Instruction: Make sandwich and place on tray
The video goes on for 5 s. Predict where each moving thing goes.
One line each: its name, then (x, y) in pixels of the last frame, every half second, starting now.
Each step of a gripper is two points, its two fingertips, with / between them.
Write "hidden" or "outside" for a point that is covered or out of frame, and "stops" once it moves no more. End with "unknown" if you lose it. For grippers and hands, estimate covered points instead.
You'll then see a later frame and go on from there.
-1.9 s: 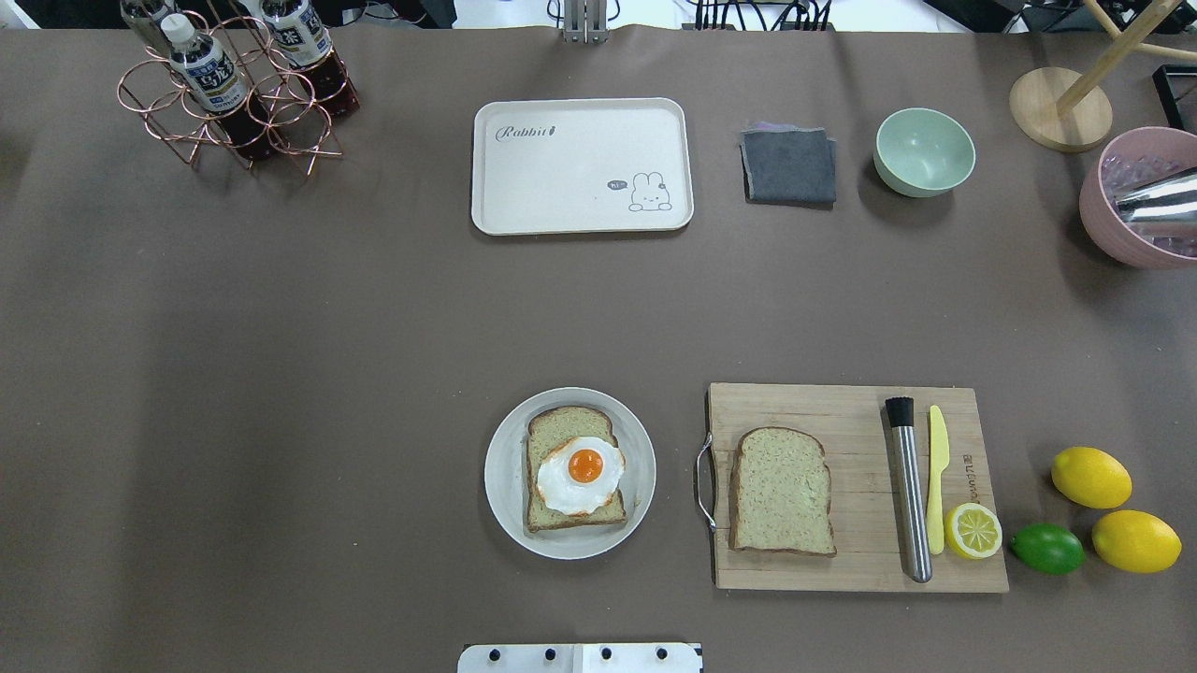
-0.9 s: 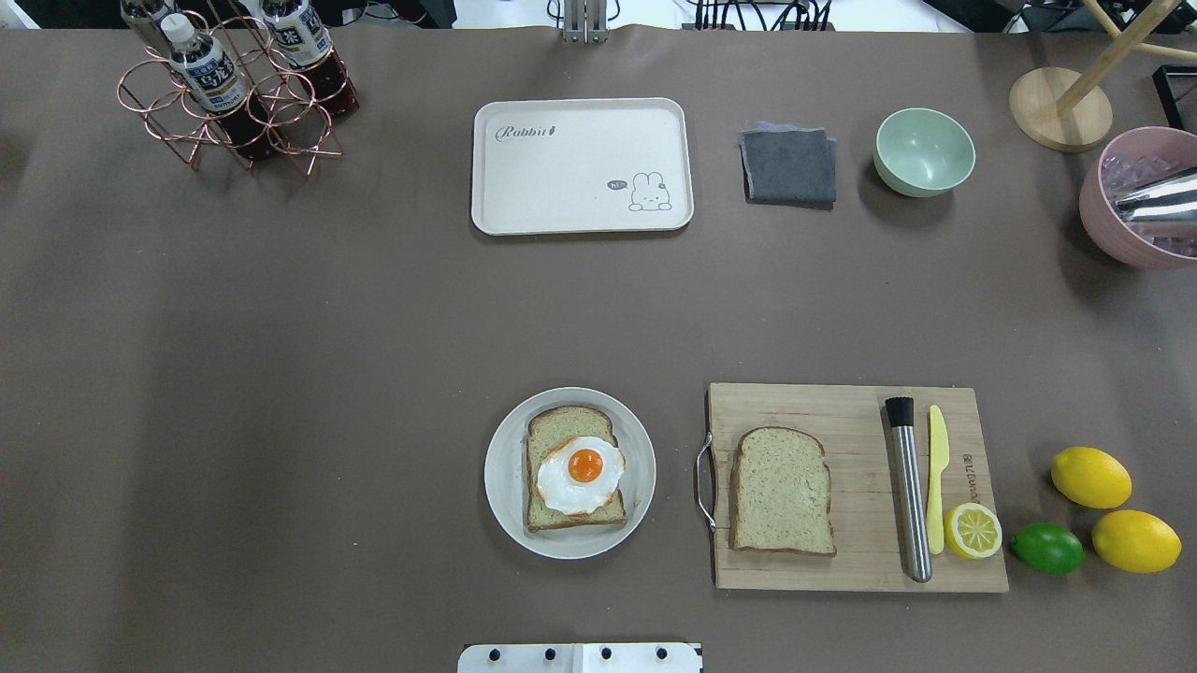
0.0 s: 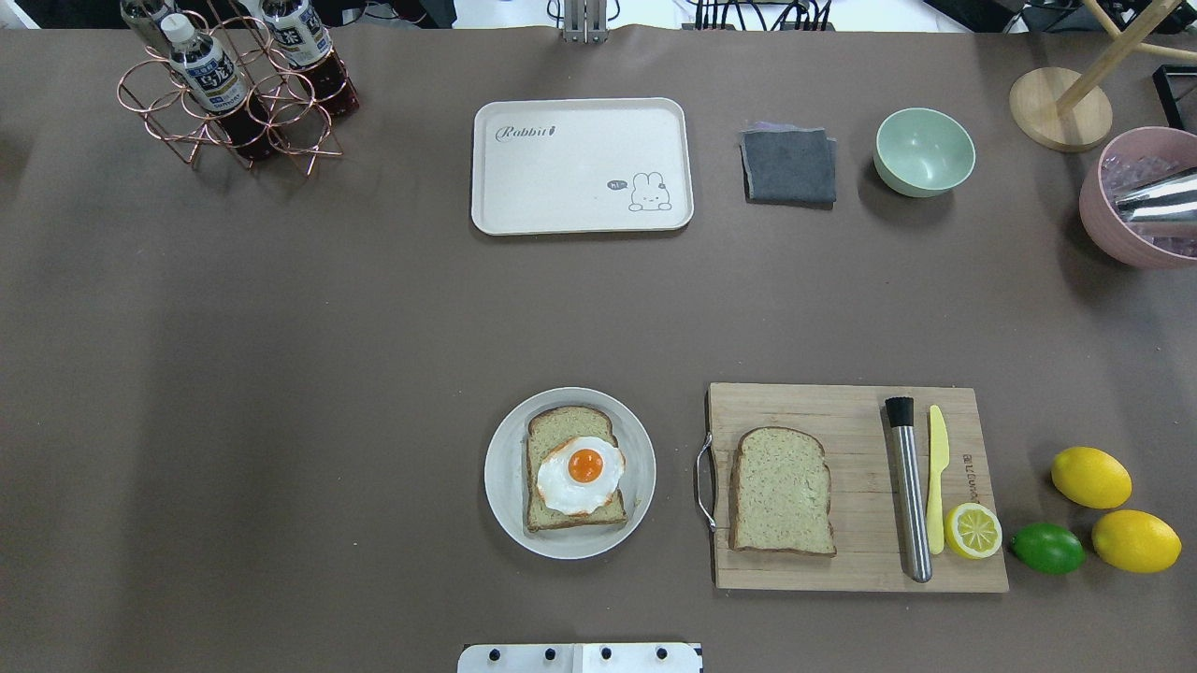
robot's left gripper: outside outside outside outside outside/(4, 167) (137, 212)/(200, 225) (286, 271)/(349, 277) (386, 318)/(452, 323) (402, 329)/(467, 335) stops
robot's right gripper: outside outside outside outside outside (1139, 221)/outside (971, 291)/(1039, 298) (891, 402)/(954, 411) (830, 463)/(883, 475) (805, 481)/(850, 492) (793, 482)/(827, 491)

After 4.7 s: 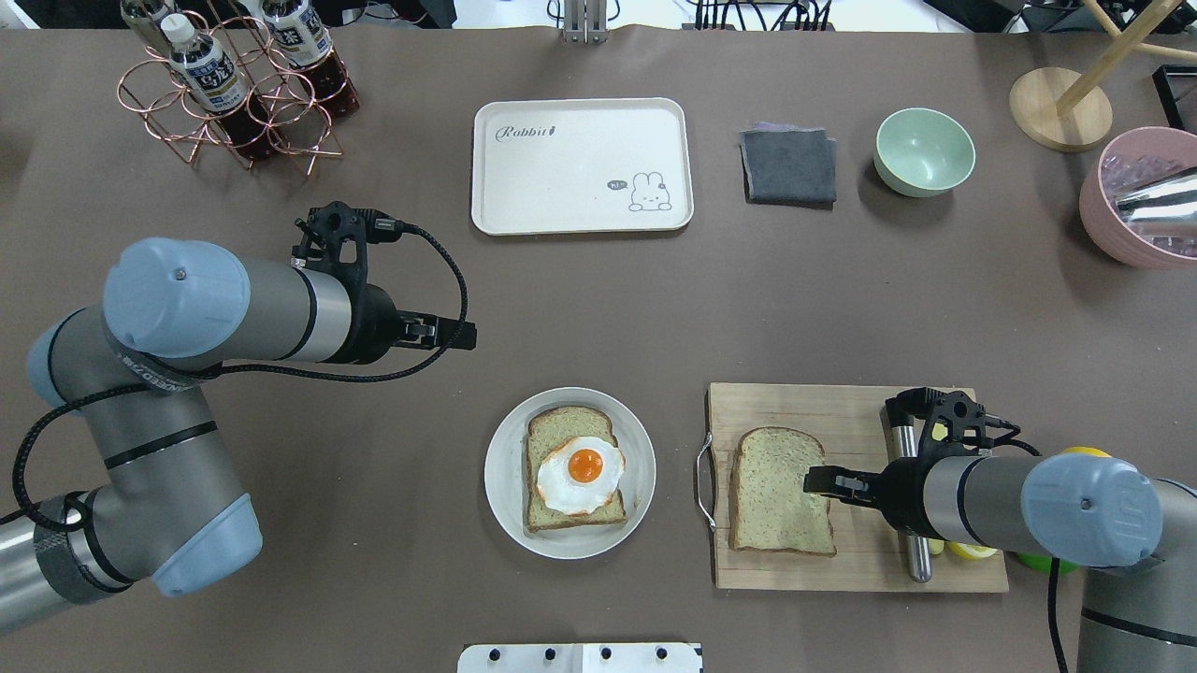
plain bread slice: (782, 492) (780, 490) (769, 474) (758, 458) (672, 437) (629, 436) (576, 459) (566, 472) stops
robot's left gripper: (404, 331)/(470, 337) (405, 330)/(471, 337) (405, 330)/(471, 337) (407, 331)/(473, 338) (407, 332)/(472, 339) (408, 332)/(473, 337) (407, 332)/(472, 336) (409, 332)/(474, 336) (412, 331)/(477, 336) (414, 334)/(480, 339) (424, 359)/(490, 366)
robot's right gripper: (799, 483)/(840, 493) (802, 484)/(809, 486) (803, 470)/(806, 471) (775, 442)/(778, 443) (667, 431)/(669, 432) (607, 440)/(610, 441) (601, 453)/(603, 453) (603, 466)/(606, 466) (596, 448)/(634, 449) (651, 368)/(719, 377) (836, 257)/(907, 258)

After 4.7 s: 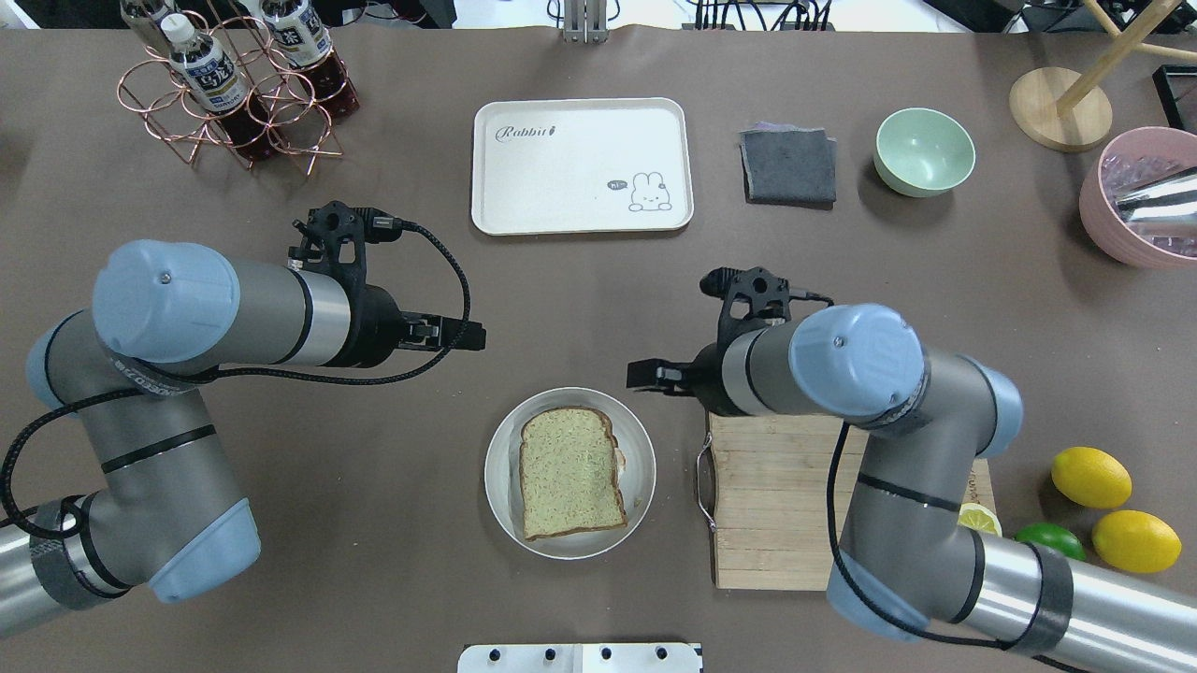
plain bread slice: (570, 473) (570, 473) (570, 473) (570, 473) (570, 473) (570, 473) (570, 473) (570, 473) (574, 465) (578, 443) (566, 372)
round white plate: (570, 473) (570, 473) (570, 473) (570, 473) (570, 473) (570, 473) (570, 473) (570, 473) (574, 465) (576, 444) (564, 373)
bread slice: (574, 469) (574, 469) (574, 469) (574, 469) (574, 469) (574, 469) (574, 469) (574, 469) (577, 462) (580, 442) (568, 372)
fried egg: (580, 475) (580, 475) (580, 475) (580, 475) (580, 475) (580, 475) (580, 475) (580, 475) (584, 467) (588, 447) (576, 377)
robot's left gripper: (418, 345)/(483, 350) (428, 367)/(493, 373) (427, 381)/(492, 389) (433, 416)/(495, 425) (447, 448)/(501, 453) (455, 473)/(512, 471) (460, 472)/(511, 469) (478, 476)/(509, 475) (488, 477)/(507, 476) (496, 444)/(498, 444) (481, 352)/(483, 352)
robot's right gripper: (722, 312)/(792, 319) (957, 235)/(1029, 228) outside outside stops

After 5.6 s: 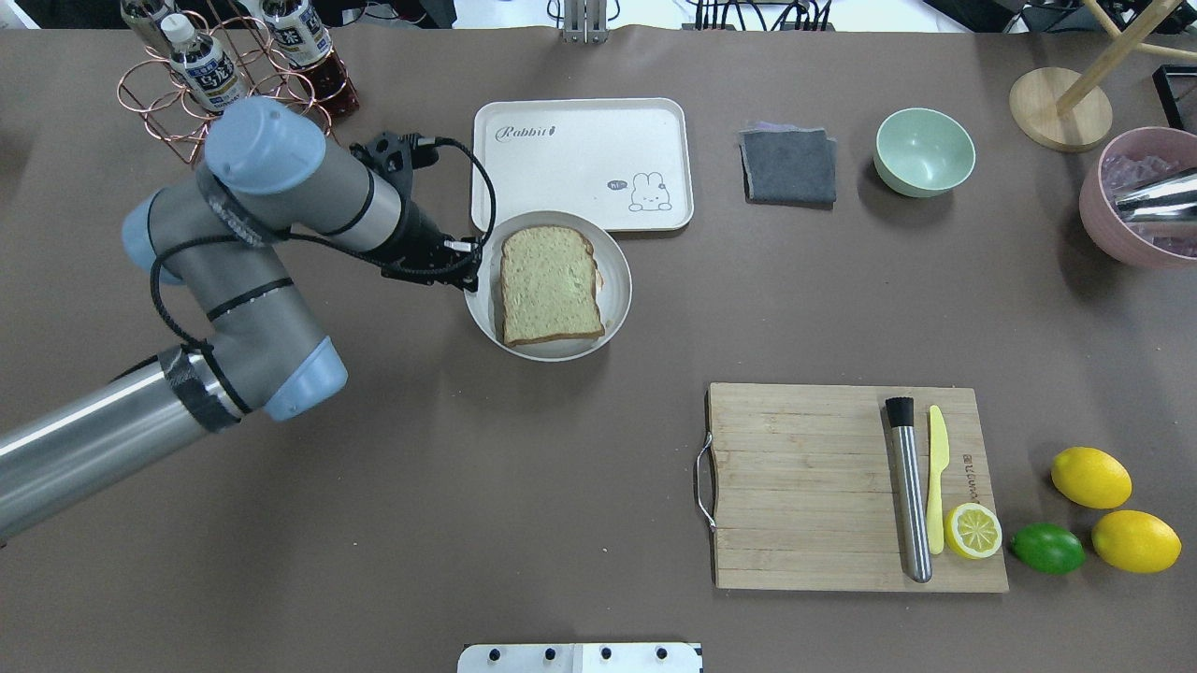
plain bread slice: (550, 284) (558, 172) (585, 151) (589, 159) stops
round white plate: (548, 286) (556, 174) (578, 153) (584, 162) stops
bread slice: (554, 286) (562, 175) (587, 155) (591, 162) stops
robot's left gripper: (463, 199)/(465, 199) (493, 145)/(495, 145) (509, 151)/(510, 151) (496, 146)/(528, 144) (447, 157)/(506, 152) (379, 201)/(442, 192) (181, 234)/(245, 238) outside outside outside outside

